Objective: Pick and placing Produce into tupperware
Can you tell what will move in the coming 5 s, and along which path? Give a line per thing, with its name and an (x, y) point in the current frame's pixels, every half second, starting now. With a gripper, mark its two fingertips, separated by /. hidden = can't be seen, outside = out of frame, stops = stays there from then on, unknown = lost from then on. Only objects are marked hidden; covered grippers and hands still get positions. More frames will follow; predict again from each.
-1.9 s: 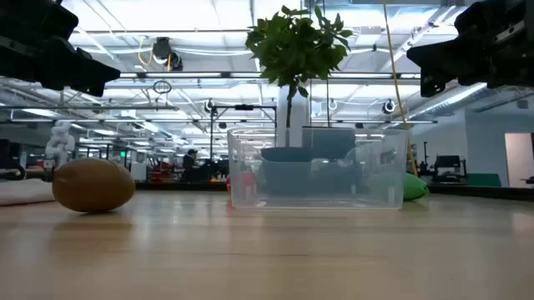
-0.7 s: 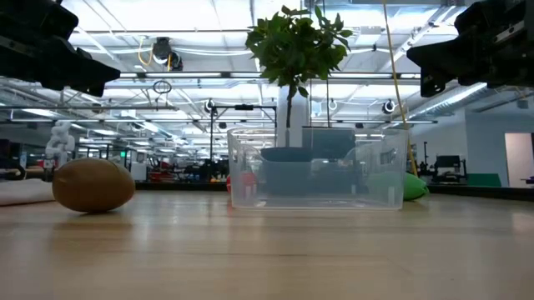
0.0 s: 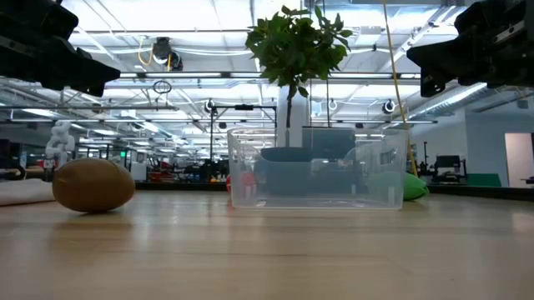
robot's left gripper: (117, 75)/(116, 75) (117, 75)/(116, 75) (120, 60)/(119, 60) (128, 48)/(128, 48) (130, 67)/(129, 66) (130, 63)/(130, 63) (130, 64)/(130, 64) (130, 65)/(130, 65) stops
robot's right gripper: (407, 60)/(407, 60) (407, 60)/(407, 60) (407, 58)/(407, 58) (406, 52)/(406, 52) (403, 67)/(403, 67) (395, 69)/(395, 70) (386, 66)/(383, 80) (386, 62)/(382, 80) (375, 59)/(384, 74) (378, 94)/(394, 103) (382, 126)/(389, 126)

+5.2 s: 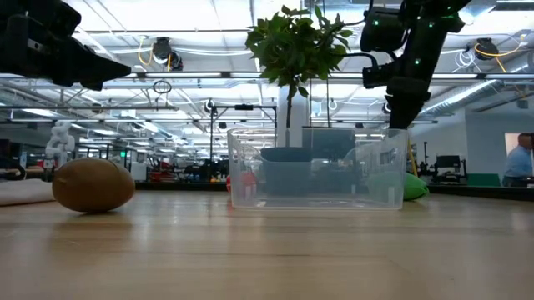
green toy vegetable: (398, 186) (398, 186) (398, 186) (399, 186) (399, 186) (398, 185) (374, 150) (349, 84) (352, 40) (373, 12) (390, 7)
robot's right gripper: (390, 134)/(395, 133) (390, 148)/(406, 151) (386, 157)/(404, 163) (390, 178)/(407, 181) (383, 183)/(397, 186) (382, 183)/(391, 184) (361, 136)/(369, 143) (338, 77)/(343, 91) (341, 6)/(339, 25) outside outside

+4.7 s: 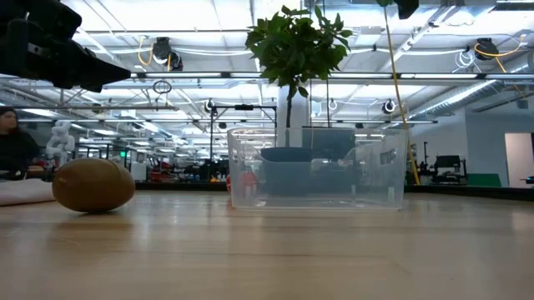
green toy vegetable: (381, 0) (396, 12) (408, 22) (413, 31) (414, 46) (409, 44) (385, 46) (353, 47) (319, 49) (292, 55) (273, 69)
robot's right gripper: outside outside/(392, 3) (408, 2)/(395, 22) (406, 25)/(395, 42) (407, 33)/(396, 49) (407, 34)/(396, 50) (379, 38)/(373, 54) (341, 35)/(338, 49) (313, 40)/(311, 56) (281, 46)/(280, 63) (271, 63)/(271, 77)

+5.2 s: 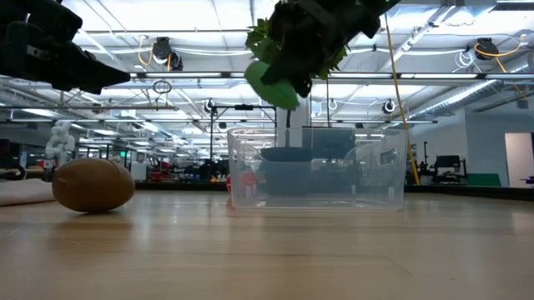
green toy vegetable: (272, 85) (275, 110) (285, 137) (285, 141) (281, 149) (284, 159) (288, 170) (289, 178) (286, 180) (283, 180) (279, 181)
robot's right gripper: (268, 82)/(269, 94) (273, 108)/(273, 119) (280, 130)/(279, 140) (283, 134)/(282, 143) (280, 155)/(280, 162) (280, 156)/(280, 164) (281, 172)/(281, 179) (285, 178)/(285, 184) (283, 178)/(284, 184) (277, 175)/(279, 184) (264, 158)/(266, 167)

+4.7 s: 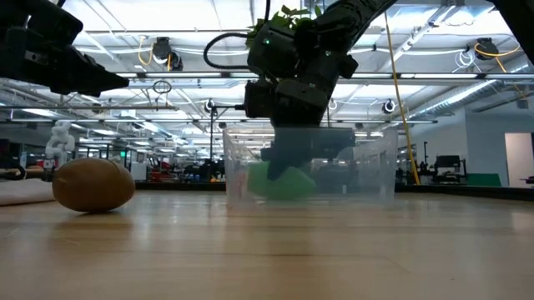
robot's right gripper: (272, 169)/(275, 178) (268, 160)/(270, 165) (260, 122)/(262, 132) (260, 123)/(261, 128) (260, 126)/(260, 126) (254, 84)/(254, 84) outside outside outside outside outside

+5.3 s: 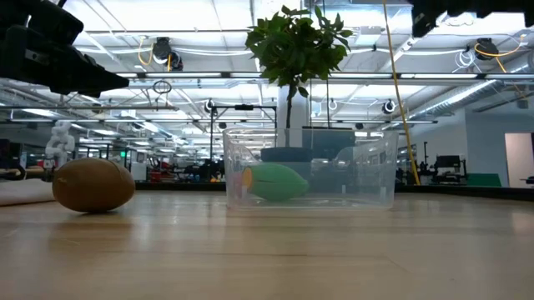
robot's left gripper: (127, 84)/(127, 84) (127, 84)/(127, 84) (127, 84)/(127, 84) (128, 79)/(128, 79) (125, 70)/(115, 63) (131, 35)/(108, 15) (152, 42)/(134, 23) (160, 58)/(143, 36) (145, 98)/(132, 73) (113, 112)/(76, 82) (126, 99)/(82, 71)
robot's right gripper: outside (403, 12)/(403, 12) (400, 42)/(400, 42) (400, 55)/(400, 55) (402, 55)/(402, 55) (402, 56)/(402, 56) (402, 57)/(402, 57) (402, 60)/(402, 60) stops

